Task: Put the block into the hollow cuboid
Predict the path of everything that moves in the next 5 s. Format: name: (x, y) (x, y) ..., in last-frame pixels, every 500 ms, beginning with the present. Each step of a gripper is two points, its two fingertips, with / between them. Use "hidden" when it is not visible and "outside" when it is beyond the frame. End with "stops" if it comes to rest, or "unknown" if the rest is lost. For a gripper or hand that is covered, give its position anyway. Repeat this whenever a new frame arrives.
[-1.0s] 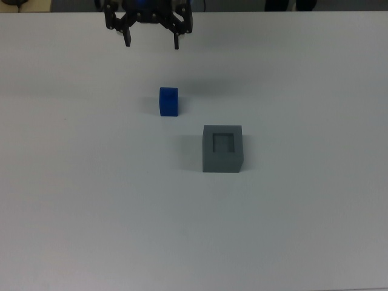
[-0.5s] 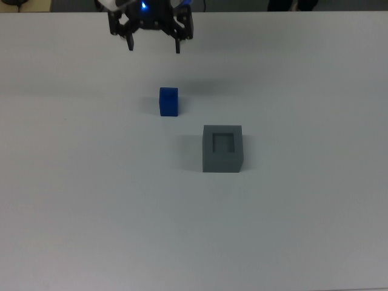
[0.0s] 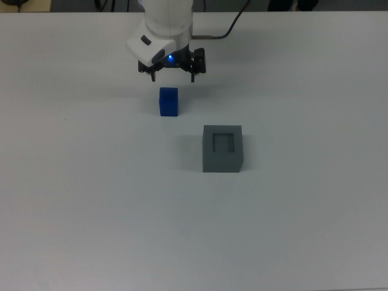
blue block: (169, 102) (169, 102) (167, 101) (166, 93) (203, 124) (220, 134) stops
gripper: (157, 79)/(192, 79) (152, 98)/(184, 99) (159, 99)/(177, 99) (156, 89)/(178, 90) (193, 121)/(215, 120) (209, 129)/(231, 130) (215, 128)/(236, 131) (215, 128)/(236, 131) (215, 129)/(236, 130) (213, 130)/(234, 130) (212, 132)/(233, 132)

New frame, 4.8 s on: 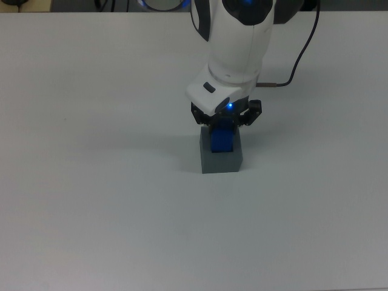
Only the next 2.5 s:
gripper: (213, 130)/(234, 131) (212, 132)/(232, 132) (195, 117)/(236, 118) (118, 7)/(165, 13) (108, 2)/(154, 9) (106, 17)/(153, 18)

